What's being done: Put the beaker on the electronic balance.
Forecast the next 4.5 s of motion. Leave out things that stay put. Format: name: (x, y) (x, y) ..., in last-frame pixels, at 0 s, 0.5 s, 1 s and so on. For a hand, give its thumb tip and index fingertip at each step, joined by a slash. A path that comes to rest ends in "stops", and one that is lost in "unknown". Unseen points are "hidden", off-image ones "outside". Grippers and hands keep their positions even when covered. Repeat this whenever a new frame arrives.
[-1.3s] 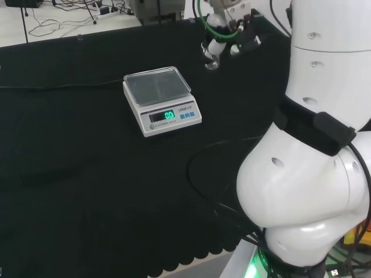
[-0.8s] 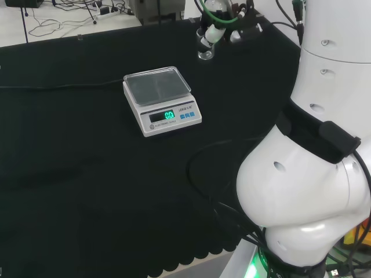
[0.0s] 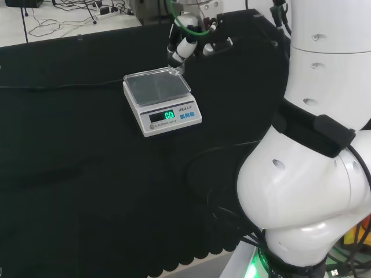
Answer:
clear glass beaker: (176, 60) (170, 67) (165, 74) (166, 78) (166, 78) (168, 77) stops
five-fingered robot hand: (173, 64)/(172, 51) (166, 71)/(166, 58) (161, 77)/(161, 64) (161, 81)/(162, 69) (160, 81)/(161, 68) (162, 81)/(163, 67) (163, 80)/(164, 62) (162, 73)/(163, 51) (163, 61)/(166, 36) (177, 47)/(178, 21)

